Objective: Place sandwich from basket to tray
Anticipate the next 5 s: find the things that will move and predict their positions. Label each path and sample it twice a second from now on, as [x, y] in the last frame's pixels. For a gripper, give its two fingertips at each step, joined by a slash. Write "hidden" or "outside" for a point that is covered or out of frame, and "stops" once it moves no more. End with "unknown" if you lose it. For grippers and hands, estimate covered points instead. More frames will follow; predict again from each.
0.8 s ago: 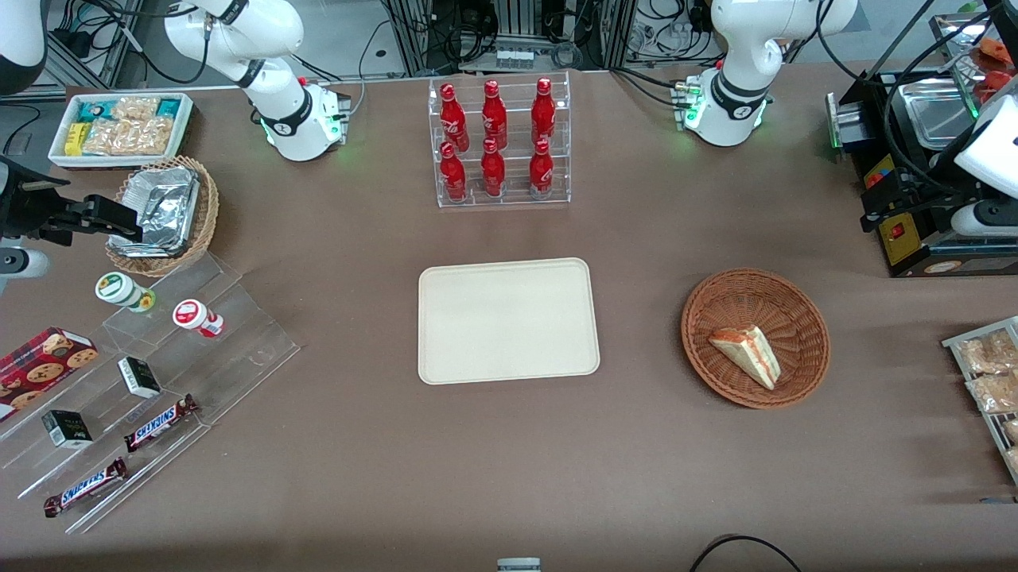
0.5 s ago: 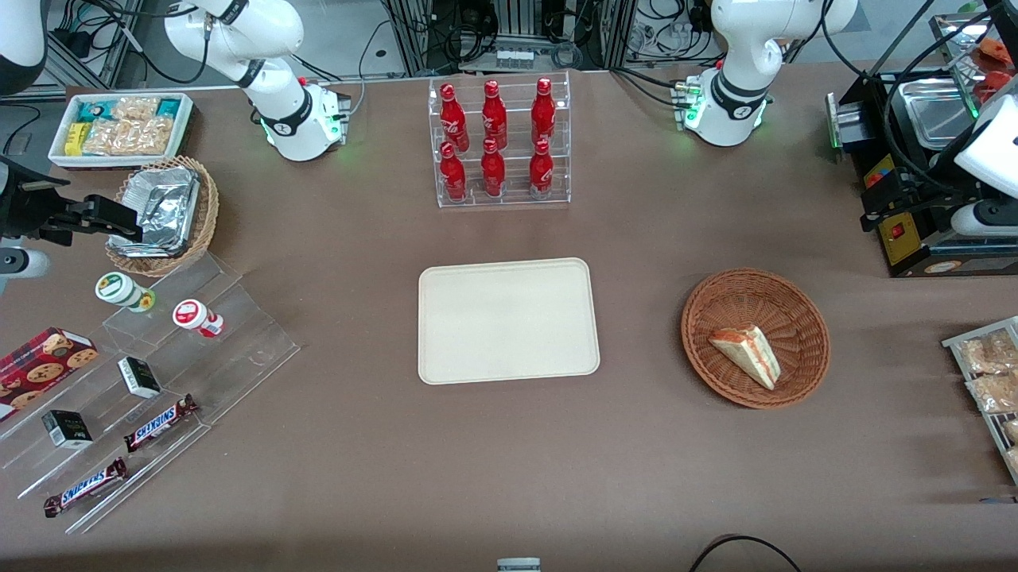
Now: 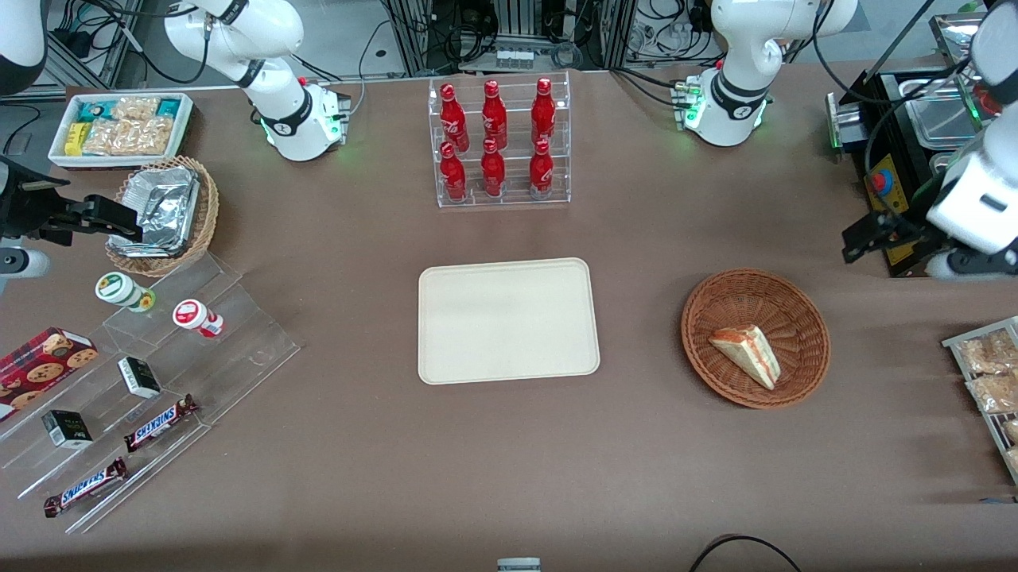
triangular sandwich: [748, 353] [748, 353] [748, 353] [748, 353] [748, 353] [748, 353] [748, 353] [734, 352] [712, 351] [690, 350] [608, 340]
gripper: [847, 259]/[911, 255] [809, 310]/[862, 295] [775, 337]/[817, 314] [754, 346]/[791, 320] [742, 351]/[778, 326] [735, 346]/[770, 321] [732, 353]/[765, 328] [740, 348]/[752, 338] [755, 344]/[761, 340] [695, 330]/[702, 327] [601, 305]/[609, 304]

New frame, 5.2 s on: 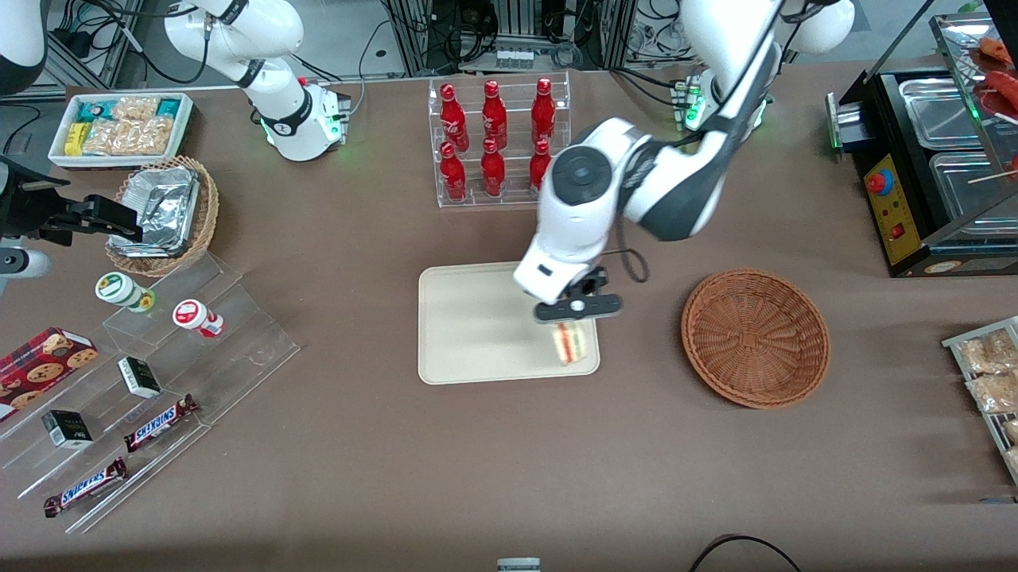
triangular sandwich: [568, 335] [518, 331] [512, 326] [507, 321] stops
gripper: [556, 303]/[564, 302] [510, 302]/[517, 302] [505, 298]/[512, 299] [499, 296]/[509, 297] [479, 295]/[518, 298] [495, 297]/[544, 293] [599, 293]/[656, 283] [705, 278]/[764, 270] [773, 266]/[834, 261] [809, 264]/[871, 262] [823, 260]/[886, 261]

